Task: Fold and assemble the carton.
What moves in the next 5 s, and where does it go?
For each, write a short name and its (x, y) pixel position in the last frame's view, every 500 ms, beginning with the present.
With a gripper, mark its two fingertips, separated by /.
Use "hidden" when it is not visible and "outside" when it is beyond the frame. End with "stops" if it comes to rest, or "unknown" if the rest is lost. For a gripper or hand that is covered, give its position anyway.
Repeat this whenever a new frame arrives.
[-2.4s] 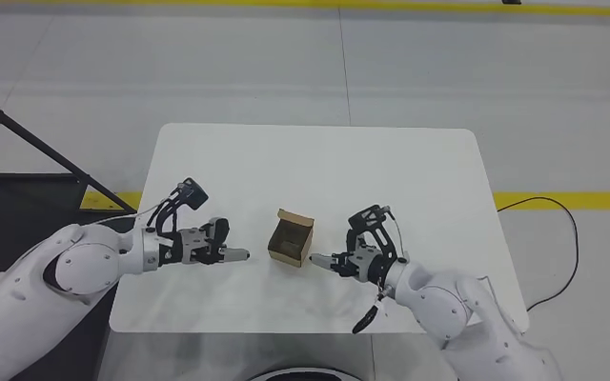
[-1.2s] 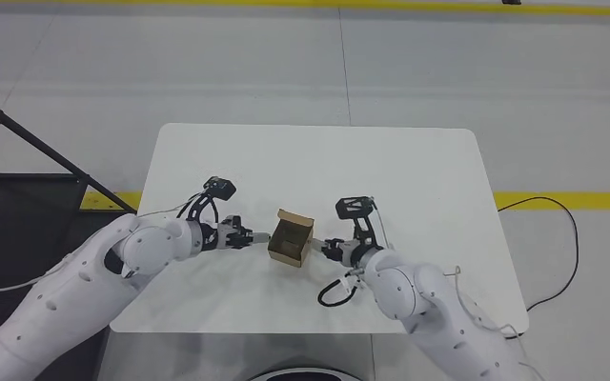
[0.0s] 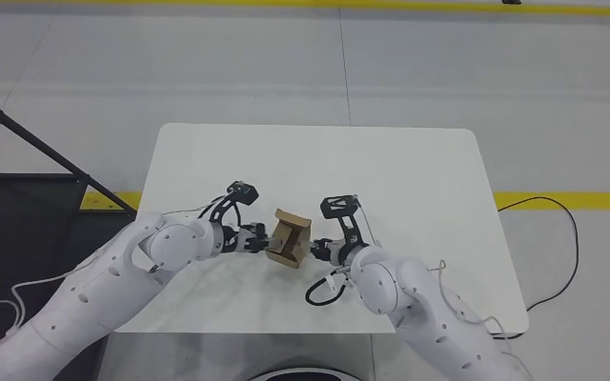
brown cardboard carton: (289, 239) (289, 239) (291, 240) (295, 242) (301, 243) (303, 243) (305, 244) (307, 243) (308, 242) stops
robot's left gripper: (261, 231)/(284, 243) (266, 233)/(285, 243) (271, 235)/(289, 244) (276, 238)/(294, 246) (282, 241)/(299, 247) (285, 243)/(300, 248) (289, 245)/(299, 248) (294, 246)/(299, 248) (296, 245)/(301, 247) (286, 240)/(309, 247) (278, 227)/(304, 239)
robot's right gripper: (297, 244)/(348, 235) (297, 244)/(339, 237) (296, 243)/(333, 240) (297, 245)/(336, 244) (302, 247)/(327, 246) (303, 246)/(325, 245) (306, 245)/(322, 244) (312, 242)/(321, 241) (314, 240)/(321, 240) (315, 235)/(335, 235) (319, 220)/(349, 214)

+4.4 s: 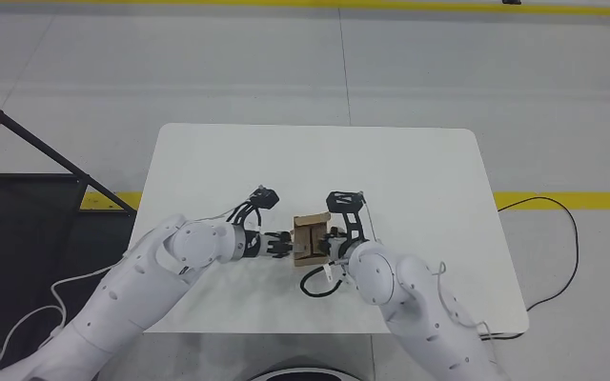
robot's left gripper: (289, 241)/(308, 247) (281, 231)/(305, 240) (266, 223)/(296, 246) (265, 209)/(296, 232) (283, 207)/(310, 233) (295, 211)/(310, 225) (298, 214)/(310, 226) (289, 214)/(315, 239) (268, 208)/(299, 242) (260, 199)/(299, 214) (274, 203)/(314, 222)
robot's right gripper: (314, 236)/(331, 236) (320, 221)/(343, 218) (313, 224)/(362, 213) (329, 226)/(374, 220) (327, 233)/(370, 227) (311, 248)/(358, 235) (311, 246)/(360, 237) (314, 242)/(362, 238) (316, 242)/(363, 238) stops

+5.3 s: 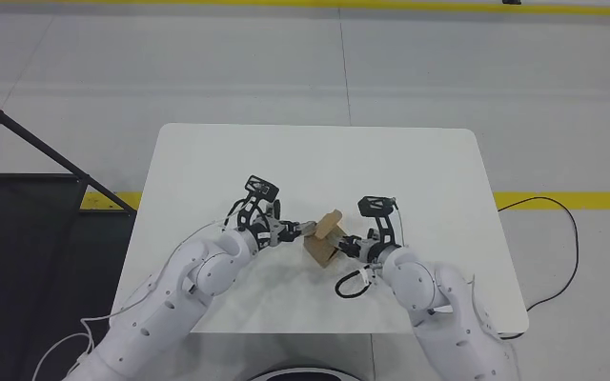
robot's left gripper: (276, 204)/(317, 226) (277, 204)/(318, 226) (282, 207)/(323, 233) (285, 209)/(326, 236) (288, 209)/(328, 235) (288, 209)/(328, 235) (289, 210)/(329, 236) (284, 207)/(324, 230) (280, 207)/(321, 226) (279, 207)/(320, 226) (286, 205)/(327, 226)
robot's right gripper: (324, 237)/(371, 237) (333, 242)/(378, 245) (333, 241)/(375, 246) (336, 239)/(378, 246) (359, 238)/(398, 251) (358, 236)/(396, 247) (348, 239)/(388, 248) (349, 236)/(389, 246) (349, 237)/(389, 246) (354, 230)/(393, 241) (353, 229)/(391, 240)

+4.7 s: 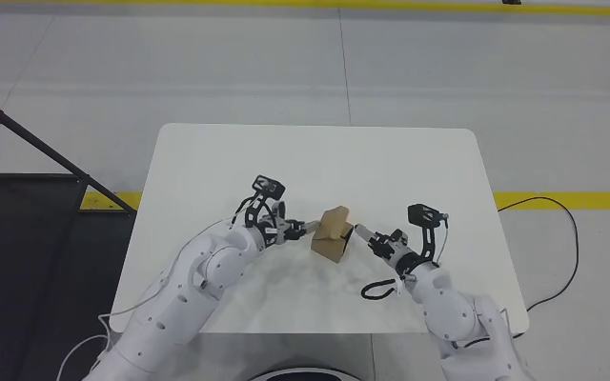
brown cardboard carton: (333, 234) (336, 237) (341, 238) stops
robot's left gripper: (281, 207)/(322, 226) (289, 207)/(329, 230) (292, 208)/(333, 231) (297, 209)/(338, 234) (302, 211)/(343, 236) (303, 211)/(343, 236) (305, 211)/(345, 237) (305, 209)/(345, 234) (316, 218)/(344, 235) (323, 219)/(350, 238) (324, 220)/(351, 240)
robot's right gripper: (355, 227)/(393, 237) (355, 230)/(393, 242) (352, 242)/(391, 252) (346, 242)/(385, 252) (352, 243)/(390, 253) (376, 239)/(410, 254) (362, 235)/(398, 249) stops

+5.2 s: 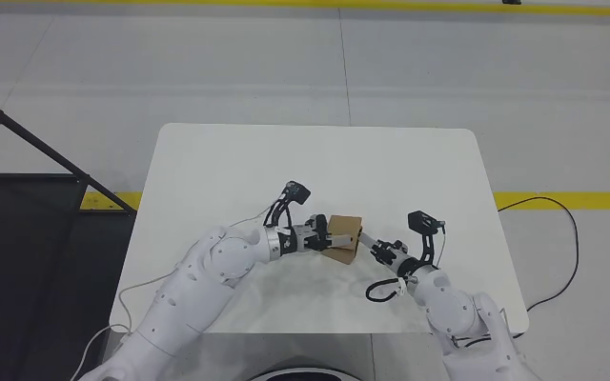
robot's right gripper: (358, 235)/(394, 249) (357, 235)/(393, 249) (361, 235)/(396, 249) (379, 230)/(412, 247) (362, 231)/(398, 245) (359, 233)/(395, 247) (359, 234)/(395, 248) (359, 235)/(395, 249) (362, 231)/(397, 245) (356, 226)/(392, 241) (358, 224)/(392, 240)

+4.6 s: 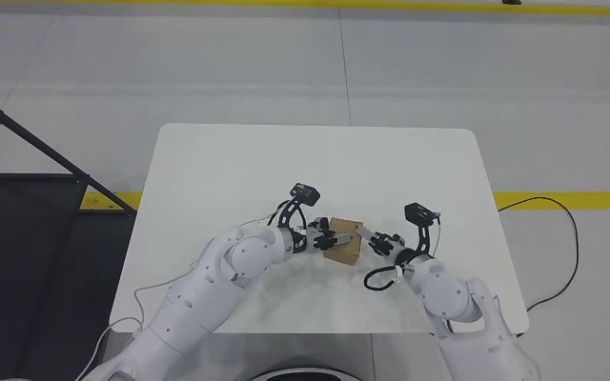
robot's left gripper: (326, 225)/(353, 237) (326, 225)/(352, 237) (326, 225)/(352, 237) (325, 225)/(352, 237) (320, 215)/(347, 227) (302, 209)/(334, 229) (304, 211)/(340, 237) (275, 194)/(313, 207) (270, 196)/(308, 208) stops
robot's right gripper: (356, 228)/(391, 243) (359, 222)/(393, 238) (359, 218)/(392, 236) (358, 218)/(390, 236) (368, 214)/(401, 226) (364, 224)/(404, 218) (376, 229)/(419, 220) (341, 258)/(399, 250) (333, 261)/(391, 254) (318, 263)/(377, 263) (315, 251)/(372, 259)

